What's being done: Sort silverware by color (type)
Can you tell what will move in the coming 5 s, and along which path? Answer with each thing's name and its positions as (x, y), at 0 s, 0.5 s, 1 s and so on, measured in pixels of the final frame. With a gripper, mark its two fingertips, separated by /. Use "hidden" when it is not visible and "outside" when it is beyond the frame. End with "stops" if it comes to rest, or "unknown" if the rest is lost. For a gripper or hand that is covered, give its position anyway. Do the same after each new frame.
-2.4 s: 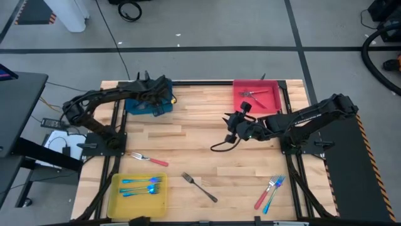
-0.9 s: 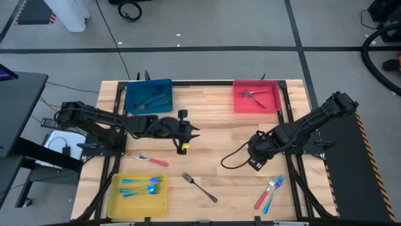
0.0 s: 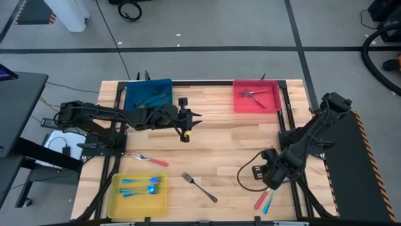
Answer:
pink-handled fork: (265, 192) (265, 192) (265, 192) (265, 192) (264, 192) (264, 192) (258, 182) (255, 172) stops
robot's left gripper: (202, 115)/(202, 120) (200, 117)/(200, 122) (198, 119)/(198, 123) stops
robot's right gripper: (265, 175)/(269, 174) (262, 195)/(266, 194) (270, 191)/(274, 191) (267, 189)/(271, 189) (269, 192)/(273, 192) (264, 188)/(268, 187) (258, 177)/(262, 176) (260, 172)/(262, 169) (258, 169)/(258, 165) (255, 172)/(254, 168) (257, 172)/(255, 168)

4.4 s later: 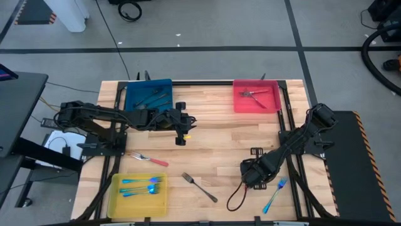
pink-handled fork: (254, 171) (255, 171) (256, 171) (253, 172) (248, 170) (245, 168) (245, 160) (254, 132) (261, 108) (261, 97) hidden
robot's left gripper: (197, 121)/(197, 125) (197, 121)/(197, 125) (197, 121)/(197, 125) (197, 121)/(197, 125) (197, 121)/(197, 125) (197, 121)/(197, 125) (197, 121)/(196, 125) (196, 121)/(196, 126) (195, 122)/(195, 127) (195, 126)/(195, 131) (193, 139)/(193, 143)
robot's right gripper: (255, 172)/(254, 168) (257, 173)/(255, 169) (258, 172)/(256, 169) (253, 173)/(253, 169) (248, 173)/(248, 169) (246, 171)/(247, 167) (246, 167)/(246, 166) (256, 136)/(256, 135) (265, 110)/(266, 110) (259, 95)/(260, 95) (261, 98)/(261, 97)

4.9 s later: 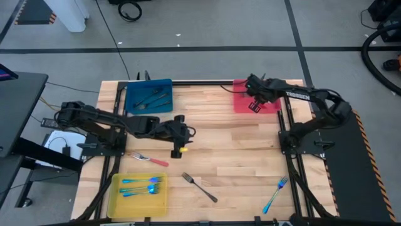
dark gray fork: (199, 187) (199, 187) (199, 187) (199, 187) (199, 187) (199, 187) (199, 187) (201, 186) (200, 180) (192, 154) (176, 128)
robot's left gripper: (193, 137)/(193, 141) (188, 148)/(188, 153) (187, 150)/(187, 155) (189, 156)/(188, 161) (194, 172)/(192, 176) (196, 182)/(194, 186) (197, 183)/(195, 187) (197, 181)/(196, 183) (196, 179)/(196, 180) (190, 159)/(190, 159) (169, 119)/(169, 120)
robot's right gripper: (261, 97)/(261, 96) (260, 99)/(261, 98) (259, 100)/(262, 97) (254, 100)/(257, 96) (248, 96)/(251, 94) (243, 102)/(246, 100) (240, 107)/(243, 105) (239, 109)/(242, 106) (239, 109)/(242, 106) (238, 113)/(241, 110) (237, 117)/(240, 114)

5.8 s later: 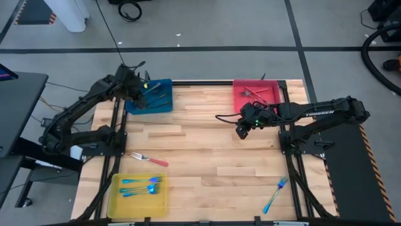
dark gray fork: (145, 93) (148, 97) (152, 100) stops
robot's left gripper: (143, 95)/(143, 95) (148, 101)/(148, 101) (150, 102)/(151, 104) (153, 101)/(156, 104) (170, 122)/(171, 126) (176, 151)/(176, 156) (176, 156)/(175, 161) stops
robot's right gripper: (236, 124)/(238, 121) (235, 125)/(237, 122) (235, 125)/(237, 122) (237, 145)/(239, 143) (249, 173)/(251, 170) (265, 194)/(266, 190) (276, 197)/(276, 192) (279, 196)/(279, 191) (280, 196)/(280, 191) (281, 196)/(280, 191) (277, 195)/(277, 190)

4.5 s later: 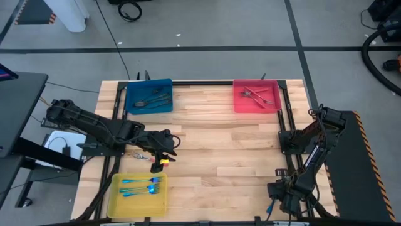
iridescent blue fork: (278, 195) (277, 195) (269, 190) (255, 182) (240, 173) (227, 166) (221, 156) (217, 147) (214, 146) (198, 150) (183, 153)
robot's left gripper: (177, 156)/(176, 161) (177, 156)/(176, 161) (177, 156)/(176, 161) (177, 156)/(176, 161) (179, 156)/(178, 161) (196, 156)/(196, 161) (211, 149)/(212, 154) (213, 134)/(214, 139) (214, 137)/(214, 137) (209, 144)/(209, 144) (188, 162)/(188, 163)
robot's right gripper: (281, 196)/(280, 191) (277, 195)/(277, 190) (269, 189)/(271, 185) (269, 185)/(269, 185) (250, 175)/(250, 175) (226, 166)/(226, 166) (217, 152)/(218, 152) (215, 146)/(215, 146) (214, 147)/(214, 146) (213, 162)/(214, 159) (214, 168)/(215, 165)

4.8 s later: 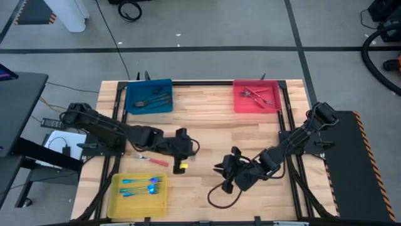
iridescent blue fork: (183, 153) hidden hidden hidden hidden (140, 190) stops
robot's left gripper: (197, 155)/(197, 155) (166, 169)/(166, 170) (148, 186)/(148, 186) (144, 184)/(144, 184) (146, 186)/(145, 188) (151, 182)/(150, 186) (155, 156)/(154, 160) (148, 146)/(147, 150) (147, 157)/(147, 161) (148, 161)/(148, 164) (150, 158)/(150, 160)

